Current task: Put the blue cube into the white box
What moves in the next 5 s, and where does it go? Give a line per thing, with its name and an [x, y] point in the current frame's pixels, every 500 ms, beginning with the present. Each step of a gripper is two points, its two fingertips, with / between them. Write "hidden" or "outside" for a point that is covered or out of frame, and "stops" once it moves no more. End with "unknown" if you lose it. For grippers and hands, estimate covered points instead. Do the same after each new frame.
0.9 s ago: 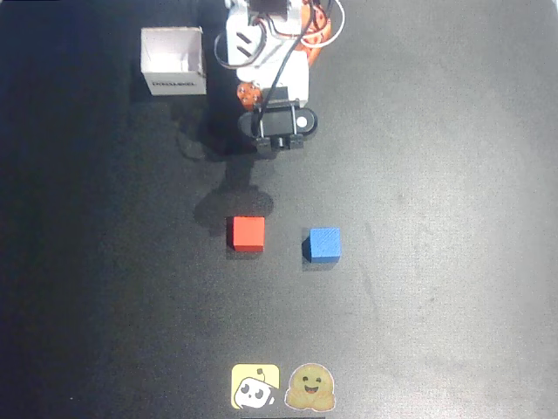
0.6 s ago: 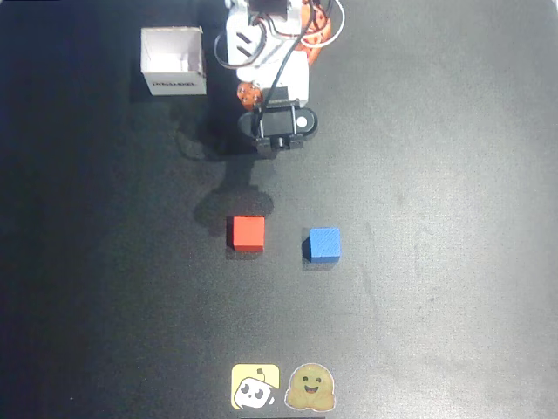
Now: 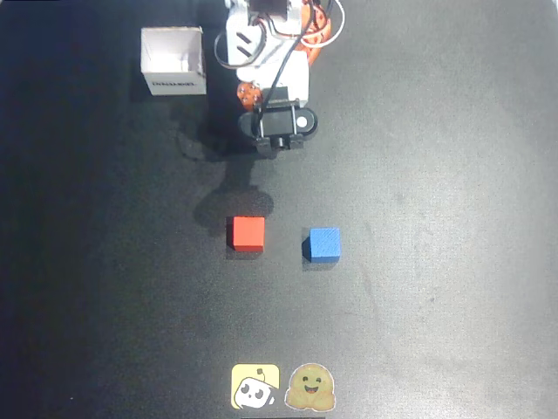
blue cube: [324, 245] [324, 245] [324, 245] [324, 245] [324, 245] [325, 246] [322, 244] [295, 218] [232, 145] [168, 72] [151, 42]
gripper: [268, 150]/[268, 150] [269, 150]/[269, 150] [281, 159]/[281, 159] [321, 235]/[321, 231] [341, 263]/[338, 232] [347, 270]/[345, 239] [338, 273]/[337, 257] [292, 245]/[301, 231] [127, 118]/[147, 114] [99, 54]/[118, 53] [127, 55]/[147, 53]

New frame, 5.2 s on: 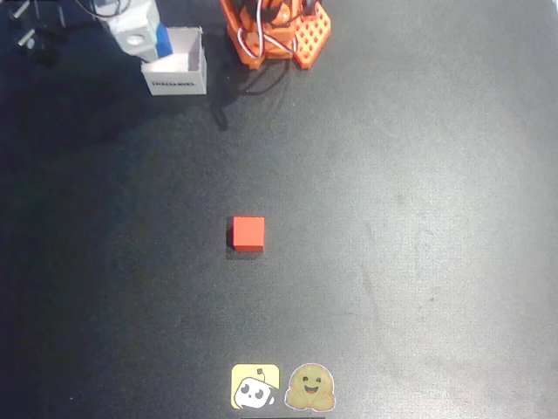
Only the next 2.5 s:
blue cube: [156, 42] [172, 59] [164, 58] hidden [164, 58] [164, 58]
gripper: [129, 55]/[148, 52] [132, 55]/[163, 49] [117, 71]/[118, 70] [190, 188]/[190, 188] [271, 160]/[271, 160] [263, 165]/[263, 165]

